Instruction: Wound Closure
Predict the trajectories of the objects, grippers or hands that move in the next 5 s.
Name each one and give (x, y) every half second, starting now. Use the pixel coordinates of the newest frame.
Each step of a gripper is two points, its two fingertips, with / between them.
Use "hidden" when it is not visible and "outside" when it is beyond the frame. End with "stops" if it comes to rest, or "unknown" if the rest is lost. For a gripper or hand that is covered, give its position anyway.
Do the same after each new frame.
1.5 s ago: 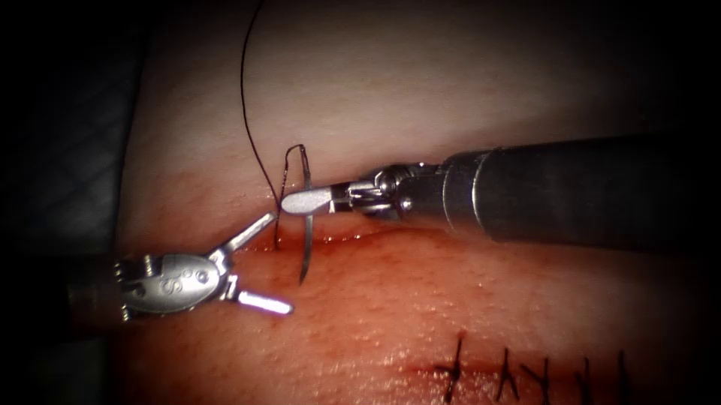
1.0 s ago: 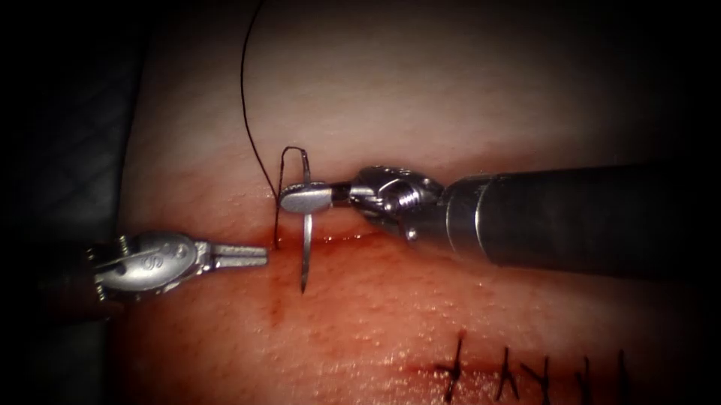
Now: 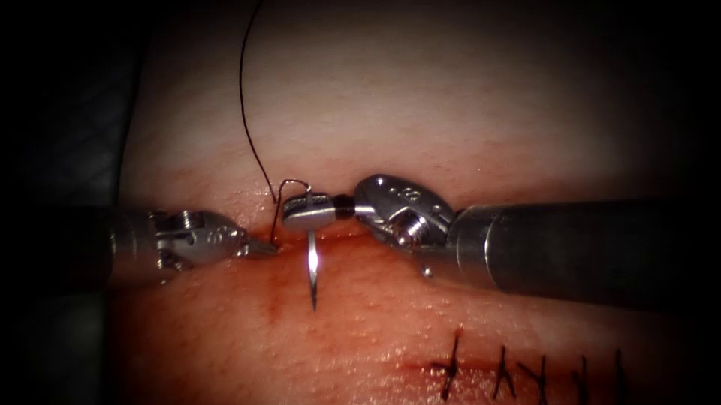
curved suture needle: (312, 247) (299, 231) (286, 214) (278, 231) (274, 239) (277, 239) (279, 234) (279, 229) (279, 223) stops
black suture thread: (266, 147) (259, 145) (252, 142) (251, 146) (251, 151) (254, 150) (254, 146) (254, 143) (254, 140) stops
left gripper: (278, 247)/(276, 253) (274, 247)/(273, 258) (270, 246)/(269, 262) (269, 249)/(266, 262) (254, 246)/(255, 267) (250, 256)/(256, 286) (275, 309)/(278, 328) (278, 312)/(280, 328) stops
right gripper: (283, 207)/(283, 222) (274, 184)/(274, 201) (266, 162)/(265, 180) (257, 181)/(255, 198) (249, 201)/(249, 218) (255, 198)/(254, 216) (254, 192)/(252, 209) (253, 188)/(252, 203) (253, 184)/(251, 196) (253, 183)/(252, 193) (255, 190)/(254, 197)

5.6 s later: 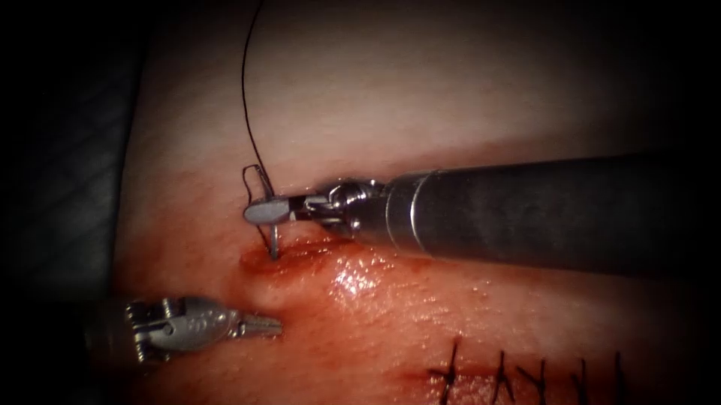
curved suture needle: (274, 235) (275, 244) (272, 253) (266, 264) (273, 233) (276, 224) (279, 226) (281, 230) (267, 249) (233, 294) (212, 309)
black suture thread: (254, 146) (255, 150) (255, 152) (254, 151) (254, 144) (254, 142) (254, 144) (254, 147) (256, 153) (261, 163) (261, 162)
left gripper: (281, 323)/(281, 332) (281, 326)/(281, 335) (280, 326)/(279, 335) (273, 319)/(272, 330) (245, 277)/(250, 317) (270, 263)/(274, 308) (285, 263)/(286, 291) (289, 260)/(288, 277) (276, 265)/(273, 281) (250, 291)/(243, 305) (212, 323)/(205, 341)
right gripper: (244, 210)/(243, 215) (247, 221)/(245, 225) (246, 236)/(245, 241) (243, 245)/(242, 250) (282, 203)/(285, 211) (320, 182)/(324, 190) (325, 209)/(334, 238) (312, 245)/(324, 294) (295, 263)/(305, 318) (293, 258)/(300, 312) (294, 255)/(299, 309)

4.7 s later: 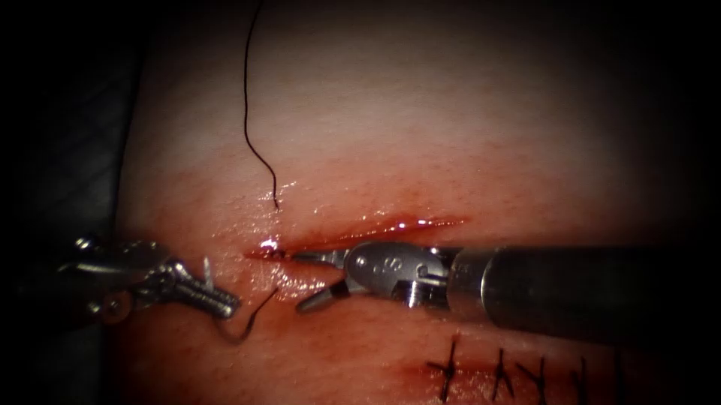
curved suture needle: (220, 312) (207, 308) (198, 315) (196, 324) (199, 330) (189, 310) (172, 271) (154, 233) (148, 228) (154, 268) (147, 257)
black suture thread: (263, 168) (259, 159) (257, 155) (257, 155) (263, 169) (260, 177) (249, 176) (238, 174) (237, 173) (244, 224) (236, 222)
left gripper: (239, 301)/(231, 315) (195, 337)/(187, 358) (173, 362)/(167, 387) (173, 374)/(167, 399) (179, 383)/(173, 403) (175, 363)/(171, 382) (162, 322)/(160, 343) (149, 281)/(150, 305) (142, 275)/(143, 298) (151, 317)/(154, 339) (146, 306)/(149, 328)
right gripper: (292, 256)/(297, 309) (295, 253)/(300, 309) (273, 253)/(278, 310) (259, 265)/(262, 293) (258, 296)/(258, 305) (257, 300)/(262, 321) (259, 282)/(269, 321) (261, 263)/(277, 322) (270, 267)/(273, 285) (268, 369)/(270, 379) (261, 349)/(265, 369)

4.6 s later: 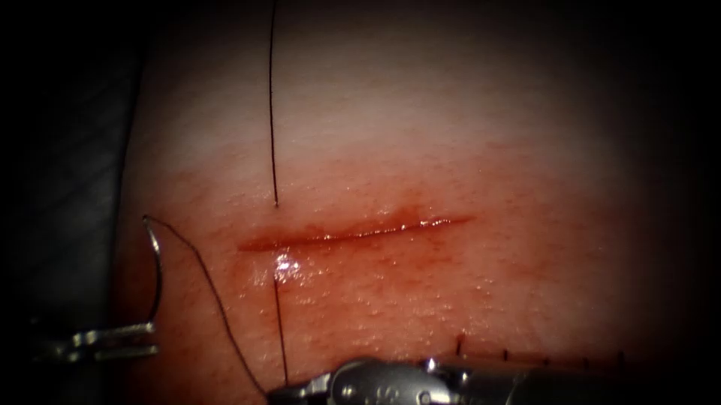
curved suture needle: (155, 278) (145, 252) (136, 226) (129, 208) (128, 201) (127, 194) stops
black suture thread: (246, 236) (234, 218) (222, 200) (216, 196) (219, 214) (222, 232) (222, 244) (218, 246) (214, 248) (212, 251) (210, 254)
left gripper: (153, 327)/(157, 350) (144, 301)/(147, 323) (135, 275)/(138, 296) (129, 255)/(132, 276) (129, 245)/(132, 266) (128, 235)/(132, 256) (128, 229)/(132, 249) stops
right gripper: (267, 395)/(269, 403) (260, 338)/(264, 361) (252, 281)/(258, 317) (249, 255)/(258, 302) (253, 277)/(266, 330) (256, 299)/(274, 358) (260, 323)/(277, 375) (266, 348)/(275, 377) (269, 357)/(273, 371) (263, 304)/(275, 339) (257, 251)/(277, 306)

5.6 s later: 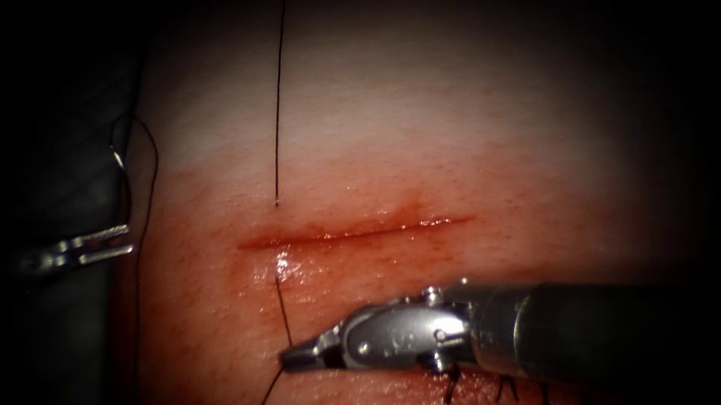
curved suture needle: (125, 190) (125, 190) (125, 190) (122, 188) (122, 131) (128, 137) (135, 167) (137, 172) stops
black suture thread: (210, 254) (211, 256) (211, 256) (210, 256) (209, 243) stops
left gripper: (127, 230)/(132, 249) (127, 230)/(132, 249) (127, 230)/(131, 249) (125, 227)/(130, 246) (125, 160)/(130, 178) (132, 169)/(136, 188) (139, 203)/(144, 222) (141, 208)/(146, 227) stops
right gripper: (281, 357)/(284, 367) (282, 403)/(296, 403) (273, 273)/(296, 330) (277, 287)/(284, 305) (276, 367)/(279, 370) (260, 399)/(275, 403) (249, 327)/(272, 363) (259, 296)/(275, 334) (277, 322)/(281, 331) (295, 403)/(299, 403) (260, 347)/(288, 374)

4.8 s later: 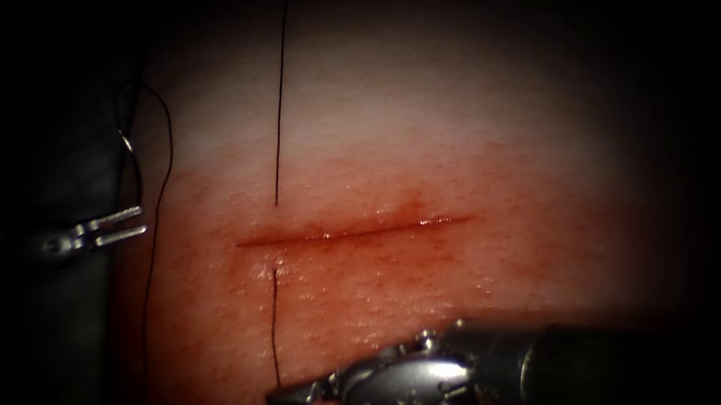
black suture thread: (214, 241) (214, 241) (214, 241) (216, 242) (215, 241) (216, 241) (216, 242) (214, 245) (214, 245) (212, 248) (214, 255)
right gripper: (266, 396)/(293, 403) (250, 275)/(281, 328) (279, 296)/(284, 306) outside (275, 403)/(309, 403) (256, 287)/(291, 337) (285, 339)/(292, 350) outside (263, 278)/(297, 328) (274, 314)/(279, 325) (300, 384)/(305, 395)

